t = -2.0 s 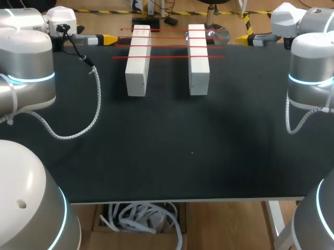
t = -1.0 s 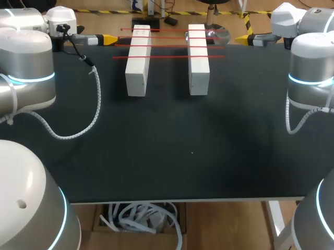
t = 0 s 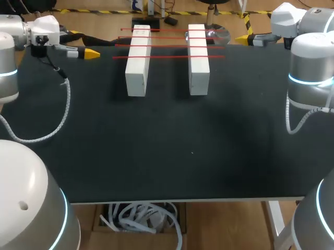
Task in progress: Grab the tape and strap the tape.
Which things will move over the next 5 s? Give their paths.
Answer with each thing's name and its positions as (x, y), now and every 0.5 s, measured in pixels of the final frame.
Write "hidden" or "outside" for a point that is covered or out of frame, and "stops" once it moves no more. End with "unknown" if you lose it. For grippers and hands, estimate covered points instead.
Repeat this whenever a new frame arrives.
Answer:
robot's left gripper: (90, 44) (96, 48) (102, 51) (110, 53) (112, 56) stops

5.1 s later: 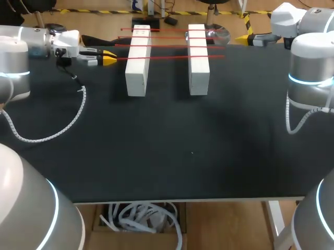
red plastic strap: (169, 57) (169, 57) (171, 59) (173, 47) (179, 36) (185, 26) (185, 19) (193, 18) (203, 19) (205, 5) (211, 8)
robot's left gripper: (113, 58) (113, 58) (114, 55) (117, 36) (123, 28) (129, 21) (131, 18) (131, 18) (146, 12) (151, 5) (155, 3)

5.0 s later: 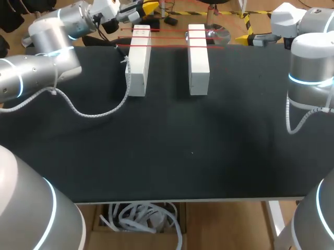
red plastic strap: (211, 8) (213, 8) (214, 9) (216, 9) stops
robot's right gripper: (253, 28) (253, 28) (253, 28) (253, 28) (253, 28) (253, 28) (250, 27) (257, 32) (255, 37) (256, 38) (259, 38)

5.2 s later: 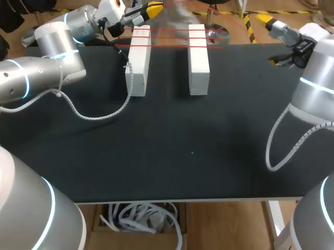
robot's right gripper: (264, 40) (261, 43) (264, 31) (264, 28) (258, 23) (263, 24) (262, 26) (262, 26) (260, 29) stops

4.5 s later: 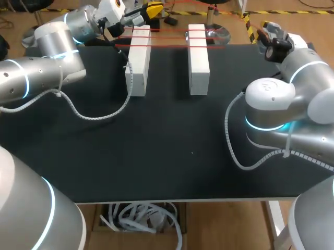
red plastic strap: (219, 7) (219, 6) (219, 6) (218, 6) (218, 5) (218, 5) (222, 3) (226, 2) (229, 1) (225, 2) (225, 3)
robot's left gripper: (159, 6) (159, 6) (160, 9) (158, 8) (156, 6) (156, 2) (158, 6) (172, 4) (176, 1) (180, 1) (184, 3)

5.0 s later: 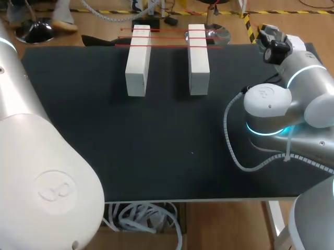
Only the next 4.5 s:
red plastic strap: (225, 3) (227, 4) (228, 5) (234, 20) (240, 26) (243, 25) (244, 21) (245, 18) (244, 17) (242, 20)
robot's right gripper: (261, 29) (261, 29) (265, 27) (268, 24) (279, 22) (281, 20) (281, 20) (286, 16) (283, 9) (278, 9)

